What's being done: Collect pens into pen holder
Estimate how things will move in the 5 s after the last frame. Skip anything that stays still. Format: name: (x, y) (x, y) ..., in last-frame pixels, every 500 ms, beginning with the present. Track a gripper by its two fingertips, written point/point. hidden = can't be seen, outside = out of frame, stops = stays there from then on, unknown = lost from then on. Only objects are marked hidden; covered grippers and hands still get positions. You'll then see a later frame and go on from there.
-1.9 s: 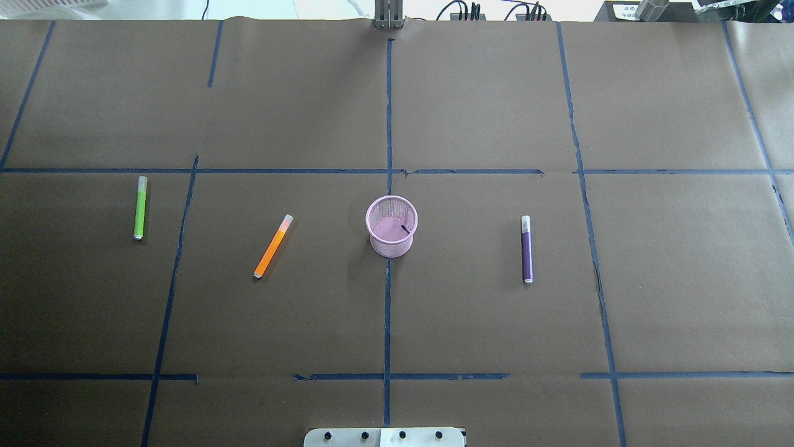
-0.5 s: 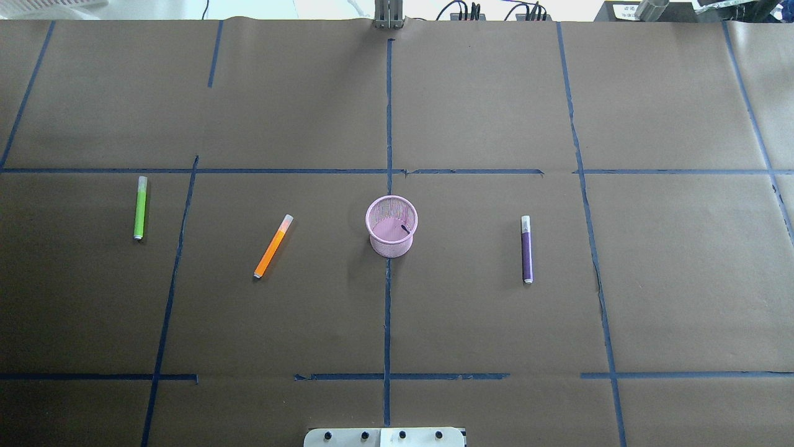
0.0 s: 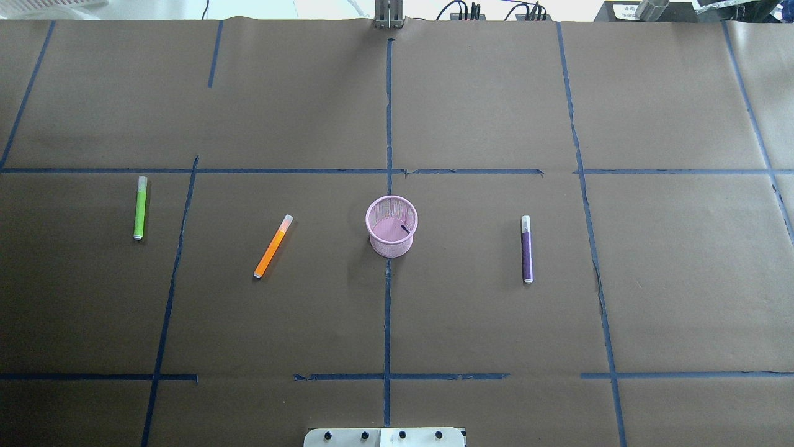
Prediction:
robot's left gripper: outside outside outside outside (36, 158)/(87, 163) (85, 171)/(134, 173) (99, 175)/(147, 173) (109, 181)/(154, 177) (114, 186)/(159, 183) (123, 191)/(158, 189) (126, 193)/(154, 191)

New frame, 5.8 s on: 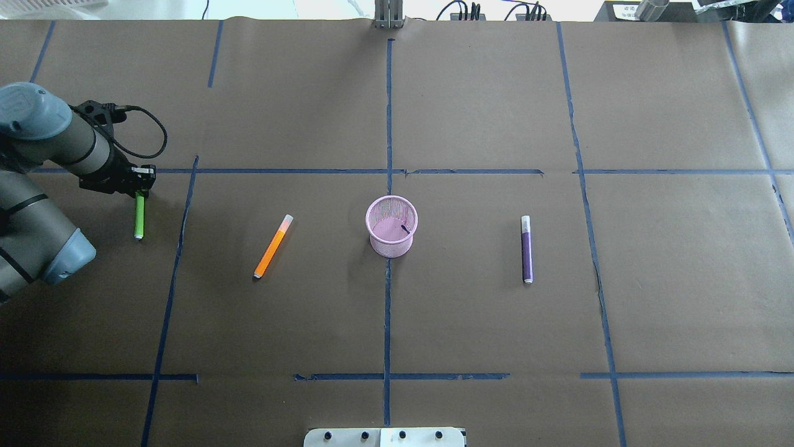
green pen: (140, 207) (149, 194) (167, 169) (217, 129) (291, 127) (349, 155) (380, 167) (392, 170) (398, 178) (398, 193) (402, 209)
robot's left gripper: (137, 193)/(146, 193) (149, 189)/(157, 188) (160, 141)/(168, 140) (221, 104)/(229, 105) (306, 109)/(313, 114) (355, 135)/(362, 141) (385, 149)/(391, 154) (394, 150)/(401, 155) (400, 158)/(407, 164) (400, 174)/(406, 180) (397, 179)/(411, 192)

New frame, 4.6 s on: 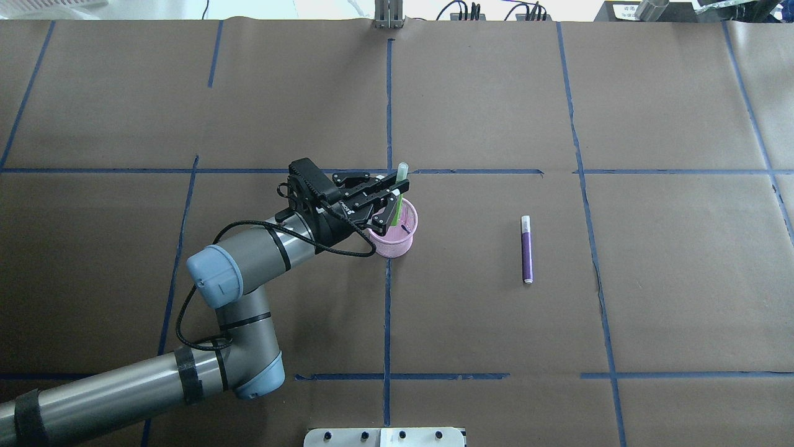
green pen: (398, 195) (403, 211) (389, 220) stops
robot's left gripper: (400, 176)/(406, 182) (395, 178)/(412, 193) (385, 169)/(419, 200) (382, 140)/(422, 171) (326, 128)/(372, 153) (261, 125)/(310, 148) (225, 133)/(274, 154) (213, 139)/(260, 162) (207, 141)/(253, 164) stops

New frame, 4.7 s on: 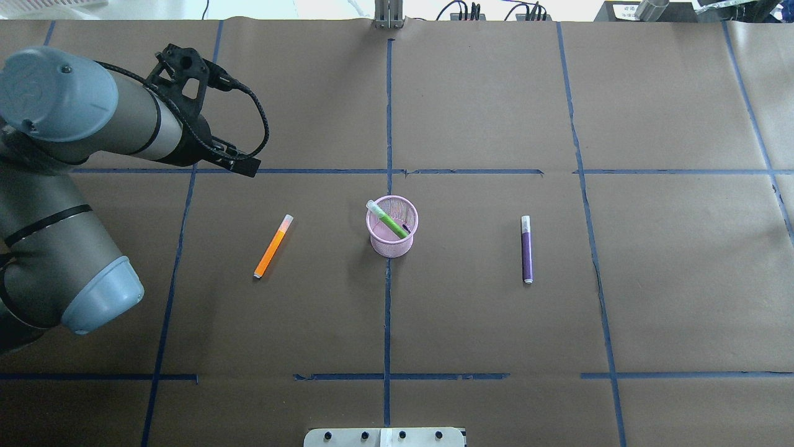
yellow pen: hidden hidden hidden hidden hidden (793, 154) (771, 111) (695, 58) (557, 75) (427, 149) (404, 174)
robot's left gripper: (206, 141)/(253, 164) (206, 141)/(252, 164) (205, 142)/(251, 165) (204, 142)/(251, 165) (204, 142)/(251, 166) (204, 143)/(250, 166) (202, 147)/(249, 170) (203, 152)/(249, 174) stops
robot's right gripper: outside outside outside outside outside outside (768, 89)/(774, 86) (661, 18)/(667, 16) (515, 56)/(522, 54) (420, 132)/(428, 129) (397, 159)/(405, 157)

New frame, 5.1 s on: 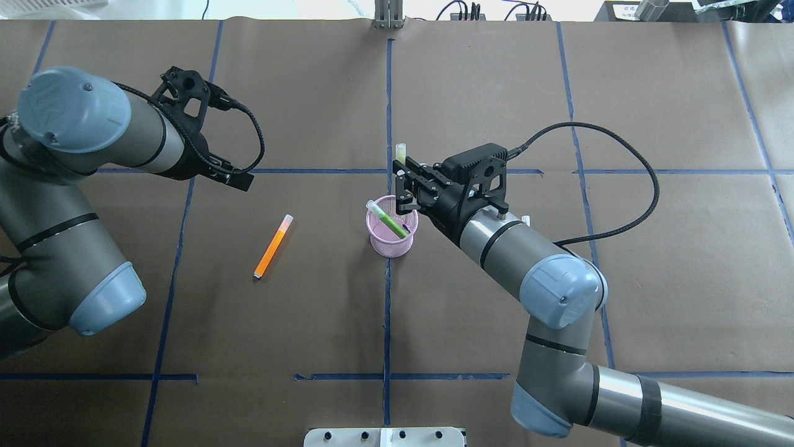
yellow pen: (401, 178) (397, 195) (397, 214) stops
robot's left gripper: (200, 157)/(245, 180) (198, 159)/(243, 181) (199, 160)/(243, 182) (209, 168)/(253, 191) (232, 187)/(276, 209) (250, 199)/(295, 216) (253, 208)/(297, 223) (259, 218)/(302, 231) (262, 220)/(304, 232) (264, 225)/(303, 236) (271, 228)/(297, 235)
robot's right gripper: (395, 164)/(404, 161) (392, 181)/(400, 178) (383, 190)/(407, 182) (375, 192)/(420, 177) (418, 176)/(459, 172) (482, 158)/(526, 163) (507, 159)/(553, 167) stops

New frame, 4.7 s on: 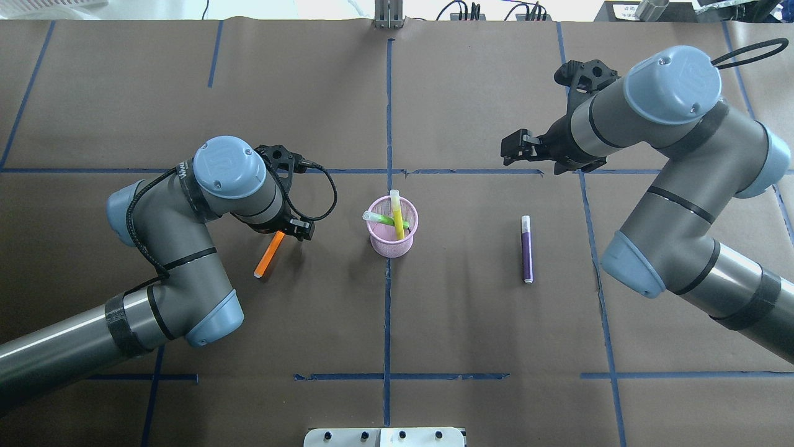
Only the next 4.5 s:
orange pen: (273, 246) (277, 247) (284, 241) (299, 209) (318, 152) (341, 149) (362, 170) (375, 181) (382, 187) (388, 198)
robot's left gripper: (266, 226)/(301, 236) (275, 229)/(294, 234) (285, 230)/(292, 232) (300, 190)/(308, 192) (322, 127)/(331, 131) (342, 124)/(350, 128) (362, 152)/(369, 156) (376, 163)/(383, 167) (383, 171)/(389, 175) (386, 184)/(393, 188)
robot's right gripper: (507, 161)/(553, 169) (507, 161)/(553, 169) (506, 160)/(553, 169) (507, 162)/(553, 171) (510, 164)/(556, 174) (521, 168)/(569, 179) (524, 168)/(571, 180) stops

